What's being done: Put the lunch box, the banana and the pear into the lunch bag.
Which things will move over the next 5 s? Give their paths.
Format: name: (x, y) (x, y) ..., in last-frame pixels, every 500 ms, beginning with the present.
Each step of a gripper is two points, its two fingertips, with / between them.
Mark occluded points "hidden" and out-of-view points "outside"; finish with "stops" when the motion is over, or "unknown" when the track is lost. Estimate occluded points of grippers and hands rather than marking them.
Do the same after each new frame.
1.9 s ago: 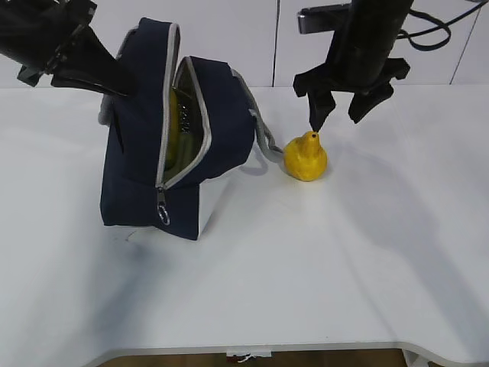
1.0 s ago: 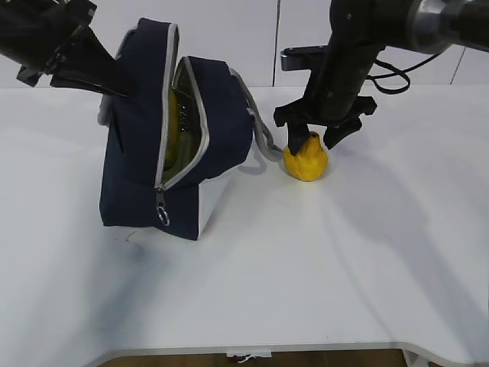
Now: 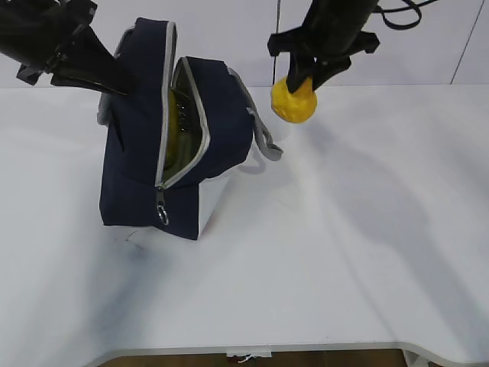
yellow pear: (294, 99) (221, 53) (195, 58) (183, 108) (185, 126) (191, 138) (192, 141) (194, 143) hidden hidden (318, 132)
navy lunch bag: (174, 133) (173, 134) (174, 133) (177, 132) (177, 133) (176, 133) (176, 133) (179, 133) (216, 127) (261, 120) (292, 125)
robot's left gripper: (131, 87)/(131, 87) (130, 87)/(130, 87) (130, 87)/(130, 87) (134, 83)/(134, 83) (133, 85)/(133, 85) (131, 86)/(131, 86) (131, 86)/(131, 86) (136, 97)/(136, 97) (206, 102)/(206, 102) (216, 110)/(216, 110) (214, 125)/(229, 111)
robot's right gripper: (292, 89)/(309, 88) (226, 36)/(242, 43) (199, 32)/(215, 42) (174, 79)/(195, 87) (191, 80)/(222, 87) (225, 62)/(256, 63) (224, 97)/(253, 97) (245, 104)/(246, 104) (301, 66)/(301, 66) (313, 43)/(314, 43) (294, 46)/(325, 40)

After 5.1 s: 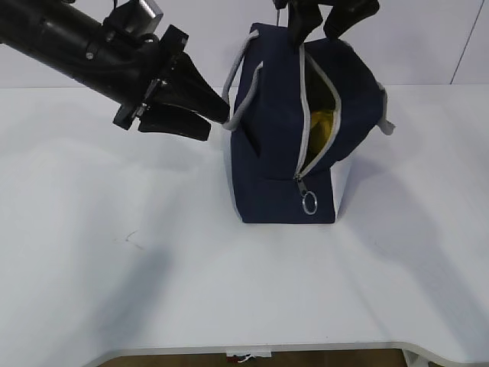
robot's left gripper: (209, 131)/(225, 115) (174, 119)/(186, 106) (82, 125)/(99, 122) (74, 115)/(90, 112) (71, 112)/(88, 109) stops
robot's right gripper: (293, 43)/(327, 36) outside outside (319, 101)/(357, 90) (314, 120)/(350, 109) (317, 129)/(350, 106) (313, 160)/(348, 142) (304, 186)/(337, 174) (292, 221)/(322, 207) (280, 231)/(309, 218) (272, 223)/(301, 210)

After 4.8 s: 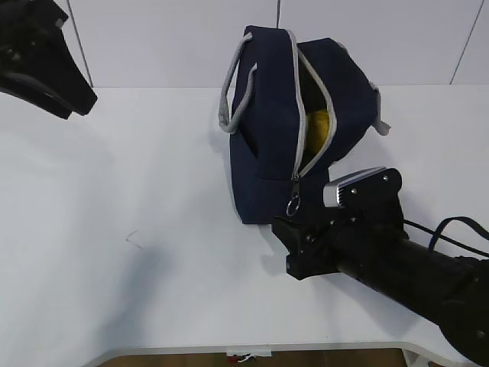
navy lunch bag: (295, 127) (296, 127) (298, 127) (297, 127) (296, 127) (296, 127) (296, 125) (294, 121) (292, 117) (288, 113) (280, 110)
robot's left gripper: (72, 110)/(89, 107) (73, 110)/(89, 107) (73, 110)/(89, 107) (73, 110)/(90, 107) (73, 110)/(90, 107) (73, 110)/(90, 107) (76, 109)/(93, 105) (78, 108)/(94, 104) (78, 108)/(94, 104) (74, 115)/(89, 114) (151, 148)/(165, 150)
robot's right gripper: (277, 226)/(306, 213) (268, 214)/(296, 202) (269, 213)/(298, 201) (272, 210)/(301, 200) (279, 211)/(295, 205) (285, 211)/(298, 207) (292, 209)/(293, 209) (296, 193)/(297, 192) (310, 155)/(311, 155) (297, 70)/(297, 70) (279, 29)/(280, 29)

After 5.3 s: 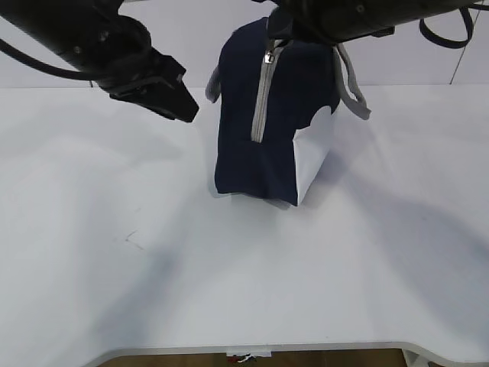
navy lunch bag: (275, 109) (272, 111) (269, 115) (267, 120) (266, 124) (248, 147) (236, 154) (227, 158) (219, 162) (211, 168) (207, 174)
robot's left gripper: (181, 110)/(195, 113) (199, 80)/(219, 84) (209, 93)/(227, 98) (224, 100)/(235, 102) (217, 124)/(217, 124) (200, 160)/(200, 161) (176, 169)/(176, 169) (166, 171)/(167, 171) (156, 158)/(156, 158) (142, 171)/(142, 171) (125, 154)/(147, 163)
robot's right gripper: (272, 30)/(273, 30) (266, 29)/(267, 29) (262, 36)/(263, 36) (262, 37)/(263, 38) (263, 40)/(264, 40) (268, 24)/(270, 24) (260, 22)/(261, 22) (259, 20)/(260, 20) (266, 49)/(267, 49) (250, 30)/(251, 30) (250, 30)/(251, 30)

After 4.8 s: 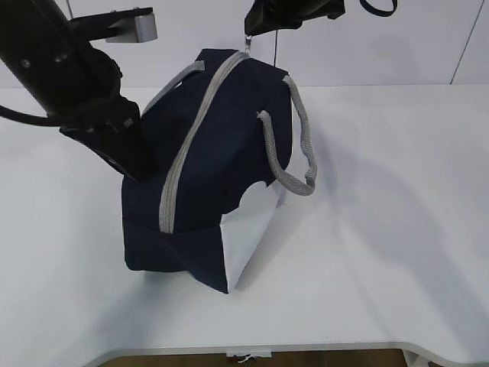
navy lunch bag: (209, 171) (206, 178) (204, 178) (203, 178) (202, 178) (209, 173) (211, 173) (207, 176) (203, 179) stops
robot's left gripper: (135, 168)/(147, 174) (138, 98)/(164, 106) (164, 51)/(191, 53) (186, 65)/(212, 63) (200, 70)/(204, 70) (203, 57)/(203, 57) (200, 63)/(200, 63) stops
robot's right gripper: (250, 29)/(251, 29) (248, 43)/(249, 44) (247, 42)/(248, 42) (247, 42)/(248, 42) (245, 38)/(245, 39) (245, 35)/(246, 35) (255, 60)/(255, 60) (255, 83)/(256, 84) (258, 105)/(259, 105) (258, 91)/(261, 91) (253, 58)/(279, 60)

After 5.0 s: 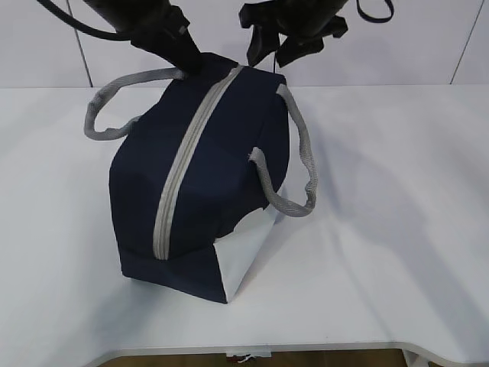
robot's left gripper: (198, 66)/(199, 66) (180, 70)/(197, 73) (142, 21)/(168, 23) (57, 9)/(88, 11) outside outside stops
robot's right gripper: (253, 58)/(279, 60) outside outside outside outside outside stops

